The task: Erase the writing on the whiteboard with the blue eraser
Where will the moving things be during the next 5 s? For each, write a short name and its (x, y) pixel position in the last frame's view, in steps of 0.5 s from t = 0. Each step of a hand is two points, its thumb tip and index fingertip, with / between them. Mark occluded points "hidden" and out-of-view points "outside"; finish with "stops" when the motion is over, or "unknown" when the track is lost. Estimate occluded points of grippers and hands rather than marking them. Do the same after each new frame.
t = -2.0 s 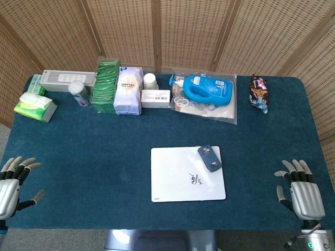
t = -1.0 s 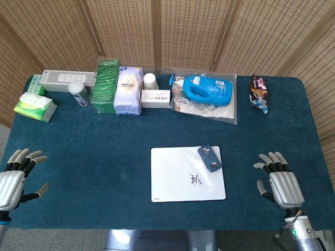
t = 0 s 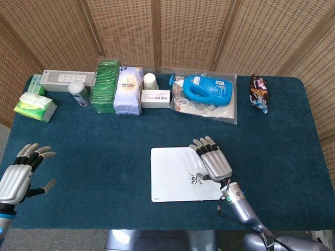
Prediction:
right robot hand: (198, 175)/(190, 146) (204, 170)/(196, 143) (212, 169)/(205, 142) (220, 167)/(212, 139) (218, 169)/(211, 141) (219, 167)/(213, 140) (221, 164)/(215, 140) (217, 165)/(212, 146) stops

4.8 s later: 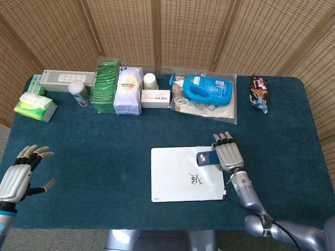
blue eraser: (210, 158) (210, 158) (210, 158) (210, 159) (196, 163) (188, 174) (182, 182) (189, 178) (191, 176) (186, 180) (195, 177)
right robot hand: (216, 165)/(213, 149) (217, 164)/(213, 147) (218, 165)/(214, 149) (217, 165)/(213, 150) (204, 170)/(200, 154) (196, 180)/(190, 164) (191, 187)/(184, 172) (197, 184)/(191, 168) (199, 182)/(194, 166) (194, 185)/(188, 170) (203, 183)/(197, 167)

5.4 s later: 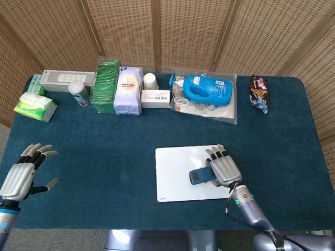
blue eraser: (204, 175) (197, 183) (205, 175) (200, 173) (199, 172) (204, 173) (203, 177) (201, 180) (200, 180) (197, 181) (202, 180)
right robot hand: (212, 181)/(206, 165) (205, 188)/(200, 173) (213, 181)/(208, 165) (208, 179)/(203, 163) (207, 178)/(203, 162) (212, 179)/(208, 163) (212, 183)/(207, 167) (210, 186)/(204, 169) (208, 186)/(203, 169) (205, 188)/(200, 172) (210, 186)/(206, 170)

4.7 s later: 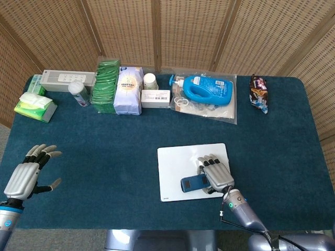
blue eraser: (195, 183) (206, 178) (203, 179) (202, 178) (206, 167) (203, 167) (205, 177) (204, 177) (198, 170) (202, 175) (204, 178)
right robot hand: (203, 189)/(199, 173) (214, 185)/(210, 168) (211, 186)/(207, 170) (210, 184)/(205, 168) (213, 174)/(210, 158) (211, 174)/(207, 158) (213, 183)/(209, 167) (211, 183)/(206, 167) (206, 176)/(202, 161) (209, 181)/(204, 165) (212, 184)/(206, 168)

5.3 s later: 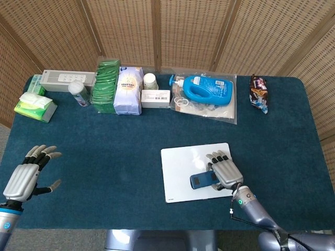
blue eraser: (205, 179) (198, 166) (202, 161) (203, 174) (205, 182) (207, 184) (207, 179) (208, 180) (210, 180) (210, 168) (208, 166)
right robot hand: (213, 185)/(207, 169) (207, 172)/(202, 157) (211, 167)/(206, 151) (211, 179)/(206, 164) (213, 188)/(207, 172) (215, 189)/(209, 174) (215, 185)/(210, 169) (216, 185)/(210, 170) (218, 186)/(212, 170) (218, 174)/(213, 158) (216, 172)/(211, 156)

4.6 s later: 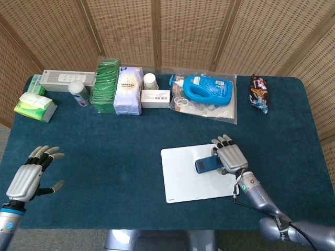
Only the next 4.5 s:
blue eraser: (209, 164) (208, 167) (211, 166) (230, 154) (239, 150) (236, 152) (232, 139) (228, 132) stops
left robot hand: (63, 181)/(64, 155) (64, 182)/(65, 156) (66, 183)/(68, 156) (65, 183)/(66, 156) (62, 184)/(63, 157) (63, 183)/(64, 156) (64, 181)/(64, 155) (55, 183)/(54, 157) (44, 189)/(42, 163) (40, 190)/(37, 163)
right robot hand: (218, 169)/(213, 154) (216, 173)/(211, 157) (219, 173)/(215, 156) (237, 162)/(235, 145) (244, 158)/(244, 142) (242, 160)/(241, 144) (244, 156)/(245, 127) (260, 157)/(262, 131) (281, 171)/(284, 149) (291, 181)/(294, 161)

